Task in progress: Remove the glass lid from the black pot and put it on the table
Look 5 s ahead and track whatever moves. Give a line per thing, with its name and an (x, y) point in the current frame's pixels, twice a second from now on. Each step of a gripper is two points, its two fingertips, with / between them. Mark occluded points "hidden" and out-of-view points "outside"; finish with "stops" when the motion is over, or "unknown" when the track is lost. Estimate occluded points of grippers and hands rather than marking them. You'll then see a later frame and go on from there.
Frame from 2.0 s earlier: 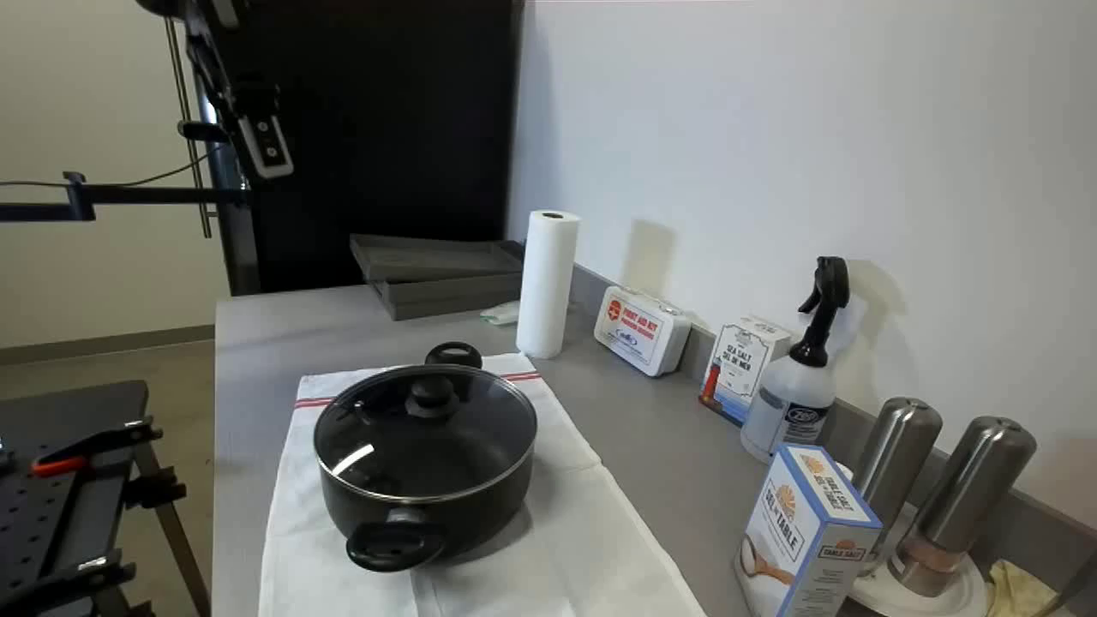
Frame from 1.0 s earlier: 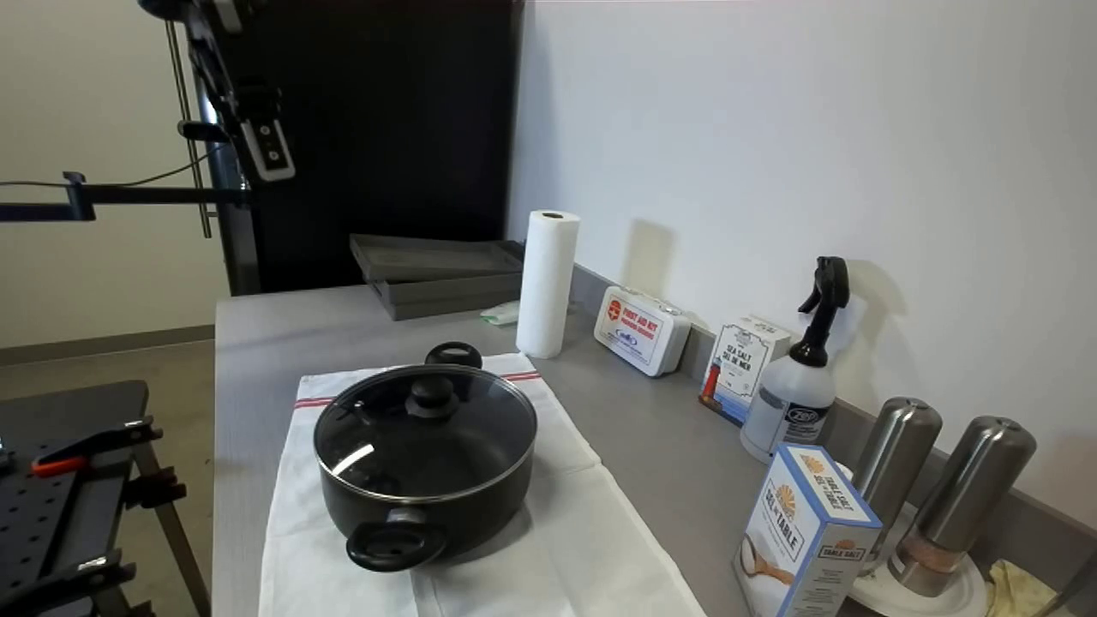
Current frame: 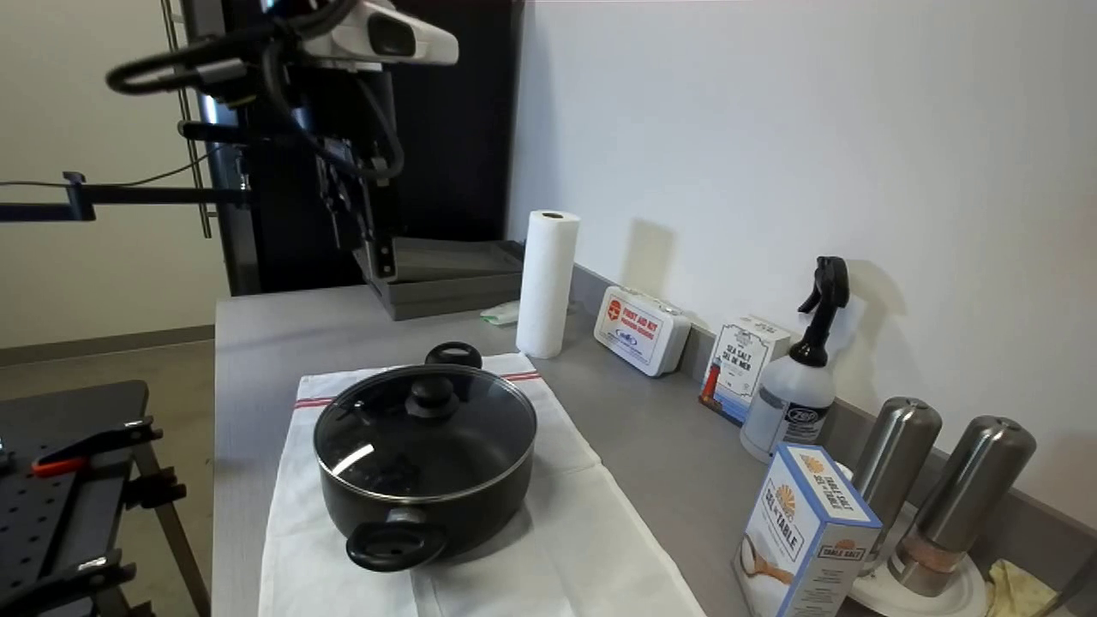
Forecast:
gripper: (386, 284)/(355, 256) (421, 333)/(389, 296) (449, 371)/(415, 332) (467, 388)/(434, 348) (470, 384)/(435, 345) (458, 389)/(424, 349) (443, 398)/(411, 357) (444, 410)/(412, 369) (443, 415)/(415, 379) (439, 412)/(422, 390) (437, 403)/(420, 383)

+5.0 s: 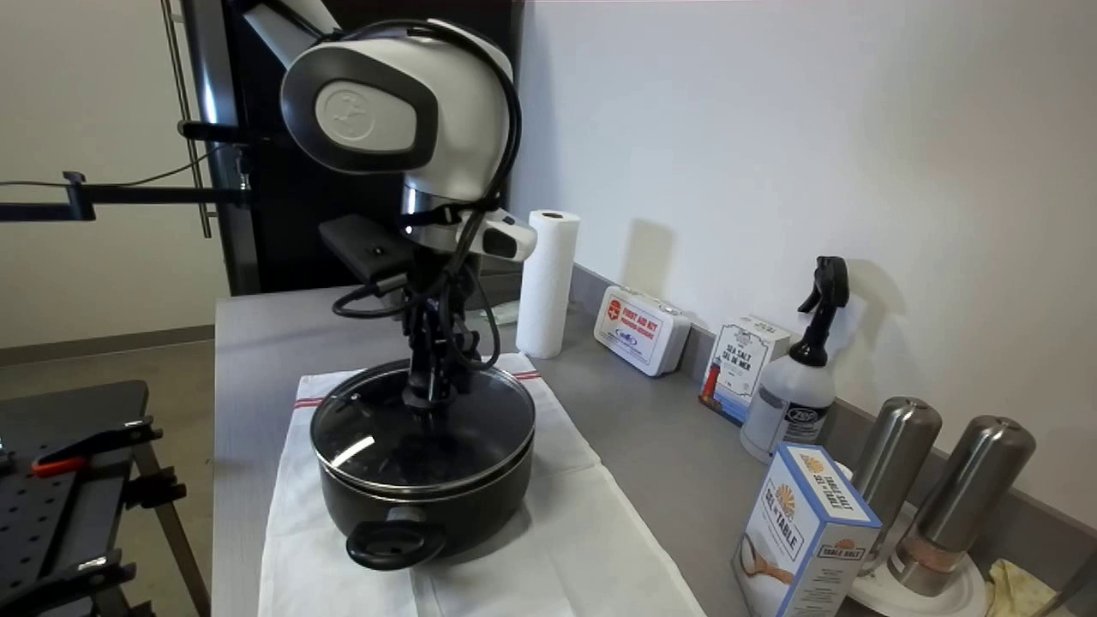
glass lid with black knob: (423, 422) (419, 394) (408, 368) (384, 326) (374, 308) (368, 297) (369, 309) (372, 326) (375, 343) (376, 357) (379, 368)
gripper: (437, 403)/(420, 383) (432, 373)/(413, 355) (422, 348)/(401, 333) (402, 305)/(377, 296) (384, 279)/(357, 273) (384, 275)/(357, 270) (386, 291)/(359, 285) (391, 310)/(364, 304) (395, 326)/(367, 320) (396, 341)/(369, 334) (399, 355)/(372, 349)

